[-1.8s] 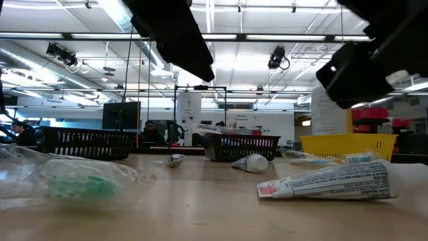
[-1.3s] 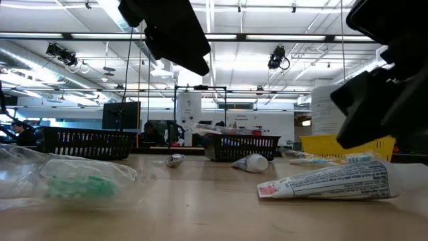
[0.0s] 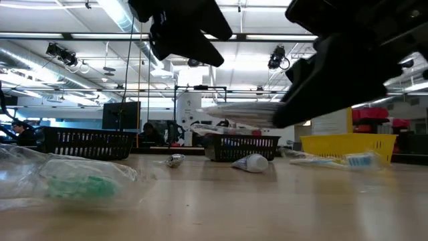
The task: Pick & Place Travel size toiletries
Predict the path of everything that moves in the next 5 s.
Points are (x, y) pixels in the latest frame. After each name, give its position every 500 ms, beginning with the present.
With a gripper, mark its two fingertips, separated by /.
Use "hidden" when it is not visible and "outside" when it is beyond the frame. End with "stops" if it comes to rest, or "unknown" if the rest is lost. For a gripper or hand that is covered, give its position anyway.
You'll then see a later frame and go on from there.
white toothpaste tube with red mark: (255, 114) (242, 97) (229, 79) (215, 62) (203, 75) (190, 89) (143, 69) (100, 101) (83, 124) (79, 130) hidden
robot's left gripper: (222, 64)/(229, 41) (220, 80)/(231, 56) (216, 82)/(225, 58) (219, 77)/(223, 68) (217, 77)/(218, 72) (192, 105)/(194, 103) (143, 72)/(145, 72) (95, 111)/(98, 111) (78, 137)/(80, 138) (80, 137)/(84, 138) (90, 130)/(95, 132)
robot's right gripper: (276, 124)/(269, 125) (240, 91)/(239, 86) (232, 75)/(231, 69) (232, 73)/(231, 67) (232, 75)/(232, 66) (269, 123)/(271, 116) (276, 121)/(276, 114) (279, 123)/(277, 117) (272, 116)/(272, 114) (266, 108)/(267, 108) (235, 108)/(239, 110)

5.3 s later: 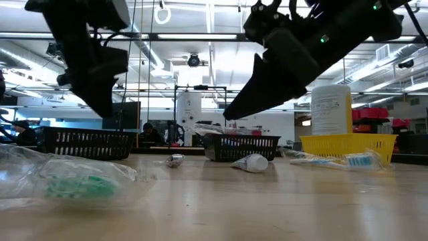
wrapped blue and white toothbrush: (332, 159) (332, 159) (332, 159) (332, 159) (321, 159) (317, 159) (300, 130) (252, 97) (232, 117) (236, 128) (237, 131)
robot's left gripper: (106, 116)/(112, 116) (149, 83)/(152, 75) (147, 86)/(151, 79) (148, 84)/(152, 77) (149, 84)/(152, 77) (149, 84)/(152, 78) (149, 83)/(152, 77) (155, 76)/(158, 70) stops
robot's right gripper: (225, 117)/(232, 116) (243, 127)/(248, 121) (323, 152)/(331, 147) (335, 169)/(348, 166) (341, 175)/(341, 172) (337, 174)/(337, 173) (311, 135)/(312, 135) (252, 99)/(254, 97) (246, 127)/(247, 125) (244, 133)/(245, 130) (239, 106)/(242, 103)

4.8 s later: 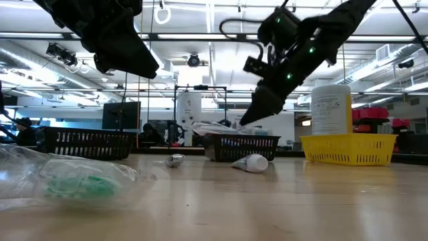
robot's left gripper: (156, 75)/(158, 69) (156, 75)/(158, 68) (158, 67)/(161, 59) (160, 7)/outside outside (140, 36)/(127, 7) (154, 52)/(154, 37) (185, 92)/(190, 80) (210, 106)/(221, 100) (215, 113)/(227, 108) (179, 137)/(200, 129)
robot's right gripper: (241, 124)/(244, 118) (246, 84)/(244, 93) (282, 51)/(271, 72) (294, 40)/(279, 68) (292, 41)/(281, 68) (291, 40)/(280, 69) (279, 53)/(275, 73) (270, 64)/(270, 83) (269, 70)/(270, 86) (291, 84)/(289, 101) (283, 99)/(282, 111)

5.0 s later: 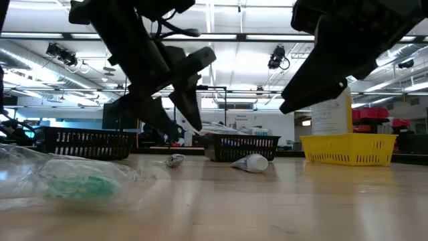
small clear plastic packet: (174, 161) (174, 161) (174, 161) (175, 162) (208, 126) (239, 89) (242, 88) (245, 93) (248, 99) (270, 100) hidden
robot's left gripper: (179, 137)/(200, 129) (166, 158)/(189, 151) (165, 167)/(183, 165) (172, 169)/(178, 170) (224, 119)/(226, 118) (240, 95)/(242, 92) (248, 87)/(250, 85) (247, 87)/(251, 85) (247, 87)/(251, 85) (246, 83)/(253, 80) (245, 84)/(253, 81)
robot's right gripper: (283, 99)/(282, 111) (259, 87)/(259, 97) (251, 86)/(253, 95) (258, 84)/(255, 96) (258, 93)/(255, 104) (251, 76)/(247, 92) (251, 83)/(249, 90) (251, 84)/(249, 88) (253, 88)/(251, 91) (270, 112)/(268, 114) outside

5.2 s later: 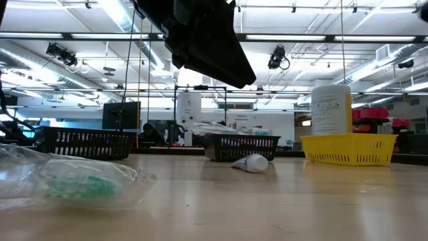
robot's left gripper: (245, 84)/(253, 81) (245, 87)/(254, 84) (245, 87)/(254, 84) (246, 88)/(254, 84) (203, 40)/(202, 26) (168, 35)/(164, 20) (172, 37)/(169, 23) (171, 37)/(168, 23) (170, 37)/(167, 23) (170, 37)/(167, 22) (177, 31)/(175, 16)
robot's right gripper: outside outside outside outside outside/(346, 27) (305, 90)/(290, 101) (239, 127)/(251, 132) (239, 161)/(252, 164) (247, 169)/(251, 167) (254, 150)/(256, 149) (266, 176)/(266, 171)

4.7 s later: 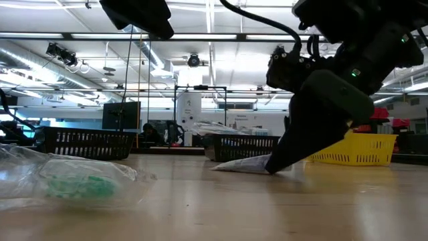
white printed toothpaste tube: (253, 164) (250, 165) (237, 146) (240, 100) (235, 72) (236, 60) (237, 60) (195, 72) (123, 74) (83, 101) hidden
robot's left gripper: (171, 36)/(169, 21) (182, 34)/(181, 20) (198, 61)/(197, 48) (182, 91)/(199, 77) (202, 77)/(217, 57) (223, 56)/(230, 41) (226, 50)/(227, 48) (195, 68)/(195, 67) (110, 53)/(111, 52) (79, 103)/(79, 103) (81, 130)/(83, 131)
robot's right gripper: (269, 172)/(269, 169) (268, 177)/(266, 173) (251, 155)/(248, 149) (255, 110)/(255, 101) (249, 86)/(250, 78) (248, 81)/(249, 73) (247, 82)/(248, 73) (243, 84)/(249, 73) (244, 86)/(253, 74) (236, 92)/(241, 83) (234, 94)/(239, 85)

